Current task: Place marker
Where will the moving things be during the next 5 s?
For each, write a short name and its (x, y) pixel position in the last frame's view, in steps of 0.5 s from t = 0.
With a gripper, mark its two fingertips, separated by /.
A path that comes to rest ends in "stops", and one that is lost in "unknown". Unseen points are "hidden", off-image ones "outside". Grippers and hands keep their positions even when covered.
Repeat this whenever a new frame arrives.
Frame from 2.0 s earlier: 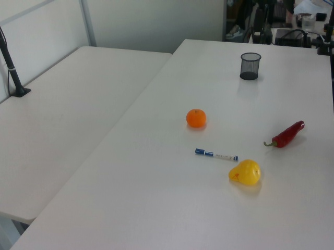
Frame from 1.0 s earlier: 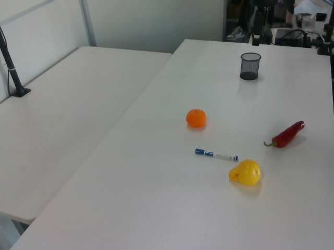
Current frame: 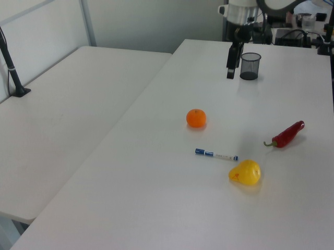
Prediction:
blue and white marker: (217, 155) (217, 155) (217, 155) (217, 155) (217, 155) (216, 155) (217, 151) (223, 113) (244, 69) (257, 45) (263, 30)
gripper: (236, 66)/(232, 76) (221, 97)/(214, 109) (217, 122)/(211, 136) (214, 139)/(210, 152) (214, 149)/(212, 159) (215, 154)/(214, 159) (215, 153)/(214, 156) (221, 116)/(220, 119) (242, 70)/(241, 72) (258, 41)/(257, 43) (263, 30)/(262, 31)

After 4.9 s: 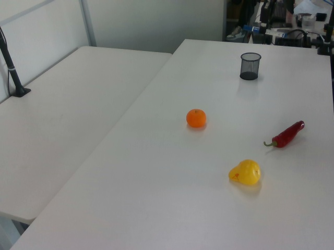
blue and white marker: (264, 31) (262, 25) (256, 32) (253, 32) (248, 36) (246, 44) (247, 50) (247, 55) (248, 58) (250, 62) (250, 62)
gripper: (263, 33)/(262, 34) (261, 26)/(259, 27) (255, 32)/(253, 33) (252, 32)/(250, 34) (247, 36)/(245, 37) (245, 44)/(243, 45) (247, 53)/(245, 55) (248, 54)/(246, 56) (252, 50)/(244, 57) (254, 48)/(244, 57) (260, 40)/(248, 48)

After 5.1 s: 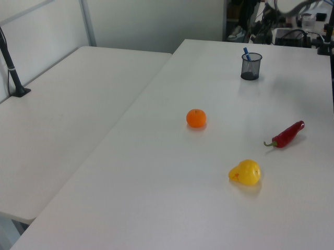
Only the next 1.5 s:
gripper: (264, 34)/(252, 41) (280, 11)/(269, 16) (272, 13)/(261, 18) (262, 31)/(255, 37)

